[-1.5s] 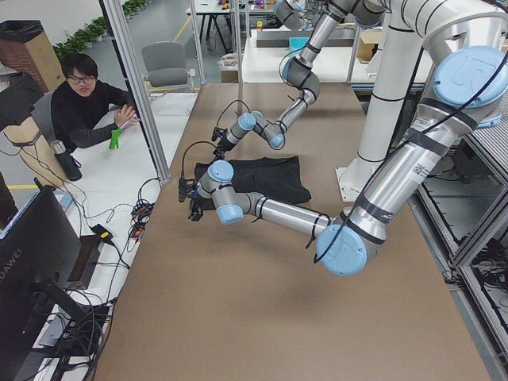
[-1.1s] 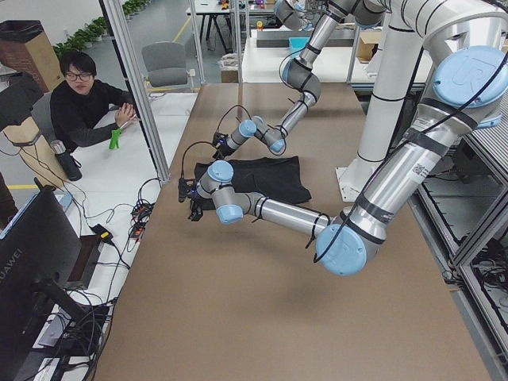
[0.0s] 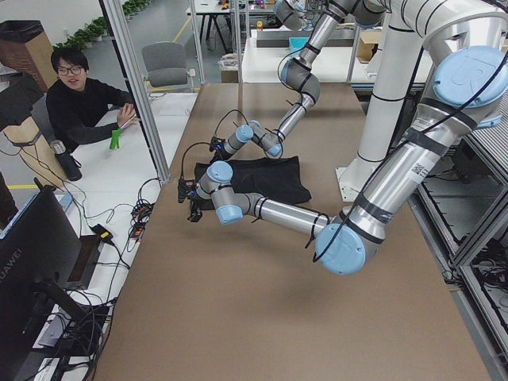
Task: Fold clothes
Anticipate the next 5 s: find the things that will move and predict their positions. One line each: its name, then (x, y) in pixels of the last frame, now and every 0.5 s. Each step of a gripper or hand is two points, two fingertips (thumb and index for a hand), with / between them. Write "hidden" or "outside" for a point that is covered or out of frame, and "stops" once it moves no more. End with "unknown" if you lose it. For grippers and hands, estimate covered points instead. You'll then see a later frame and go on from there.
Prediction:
left gripper: (193, 222)/(188, 218) (192, 219)/(188, 216) (191, 217)/(187, 213) (190, 216)/(187, 213) (190, 215)/(186, 212) (189, 216)/(186, 213) (189, 217)/(185, 214) (188, 217)/(184, 214) (188, 216)/(184, 214) (188, 214)/(184, 211) (188, 212)/(184, 210)
right gripper: (210, 167)/(213, 169) (210, 166)/(213, 168) (210, 165)/(213, 166) (210, 162)/(212, 163) (211, 156)/(213, 157) (212, 156)/(215, 157) (213, 156)/(216, 157) (216, 156)/(220, 158) (223, 157)/(226, 159) (226, 159)/(229, 161) (227, 159)/(231, 161)
human hand on the left: (125, 105)/(134, 107) (125, 105)/(134, 107) (125, 105)/(134, 107) (125, 105)/(134, 107) (123, 105)/(131, 106) (113, 105)/(117, 100) (103, 104)/(103, 94) (97, 103)/(94, 90) outside outside outside
human hand on the right: (131, 118)/(139, 121) (131, 118)/(139, 121) (131, 118)/(139, 121) (131, 118)/(139, 121) (130, 118)/(138, 120) (125, 114)/(135, 115) (120, 110)/(133, 111) (92, 86)/(100, 86) (22, 23)/(13, 25) outside outside

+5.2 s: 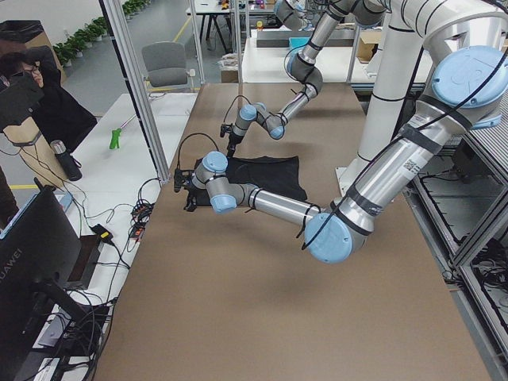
left gripper: (188, 211)/(184, 209) (189, 211)/(185, 209) (189, 210)/(185, 208) (188, 209)/(184, 206) (188, 209)/(184, 206) (188, 208)/(184, 206) (187, 207)/(185, 205) (187, 205)/(185, 204) (185, 204)/(184, 202) stops
right gripper: (227, 158)/(230, 160) (228, 145)/(231, 146) (232, 147)/(235, 148) (238, 153)/(241, 155) (249, 161)/(252, 162) (257, 160)/(260, 161) (264, 156)/(267, 156) (271, 151)/(274, 152) (282, 154)/(284, 155) (289, 160)/(291, 162) (287, 163)/(290, 164)
human hand on the right: outside (14, 57)/(14, 66) (22, 57)/(21, 66) (30, 57)/(29, 66) (31, 59)/(29, 68) (31, 59)/(29, 68) (30, 59)/(28, 67) (30, 58)/(27, 67) stops

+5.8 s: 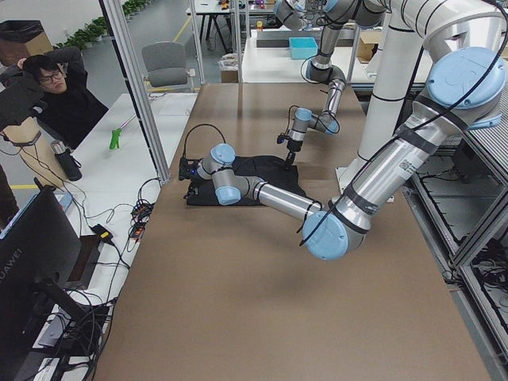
left gripper: (186, 199)/(184, 197) (190, 200)/(187, 197) (207, 201)/(202, 197) (246, 200)/(241, 196) (285, 199)/(280, 196) (304, 205)/(300, 201) (307, 205)/(303, 203) (307, 204)/(304, 202) (308, 200)/(305, 198) (309, 196)/(306, 194) (309, 191)/(307, 189)
right gripper: (285, 167)/(287, 168) (284, 163)/(286, 164) (283, 160)/(286, 161) (283, 160)/(286, 161) (283, 160)/(286, 161) (283, 160)/(286, 161) (283, 160)/(286, 161) (283, 160)/(286, 161) (283, 159)/(285, 160) (283, 158)/(285, 159) (285, 155)/(287, 156)

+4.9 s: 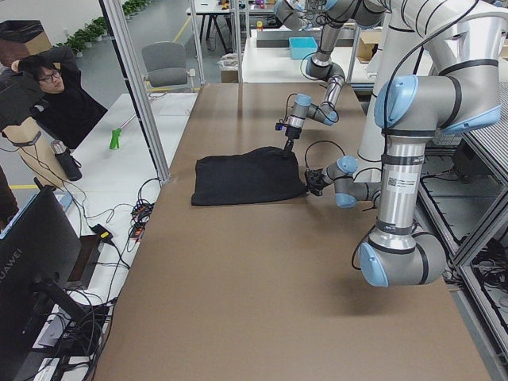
black shirt: (250, 178) (256, 174) (266, 171) (264, 170) (256, 170) (253, 170) stops
left gripper: (310, 193)/(307, 190) (308, 187)/(306, 185) (315, 179)/(313, 177) (300, 172)/(298, 169) (273, 165)/(270, 162) (259, 165)/(256, 164) (251, 169)/(248, 168) (239, 175)/(236, 174) (225, 183)/(221, 182) (216, 188)/(213, 186) (215, 189)/(211, 187)
right gripper: (283, 157)/(285, 158) (290, 150)/(293, 151) (303, 147)/(306, 148) (294, 144)/(296, 145) (271, 141)/(273, 142) (258, 141)/(260, 143) (250, 144)/(252, 145) (247, 145)/(249, 146) (247, 146)/(250, 147) (243, 146)/(245, 148) (233, 147)/(235, 149)

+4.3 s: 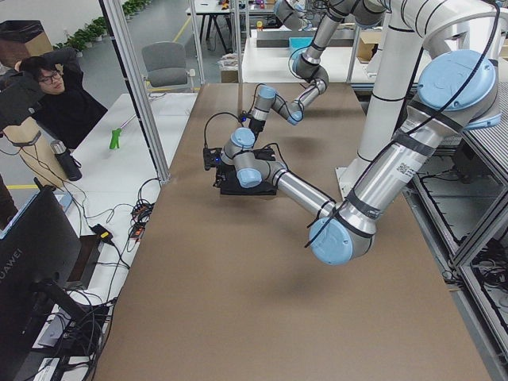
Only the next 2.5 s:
left gripper: (217, 187)/(214, 186) (216, 188)/(212, 187) (214, 190)/(210, 187) (208, 194)/(204, 192) (175, 216)/(169, 214) (157, 228)/(152, 226)
right gripper: (248, 146)/(250, 148) (237, 147)/(240, 148) (227, 148)/(230, 149) (218, 144)/(221, 145) (215, 114)/(219, 113) (214, 98)/(217, 96)

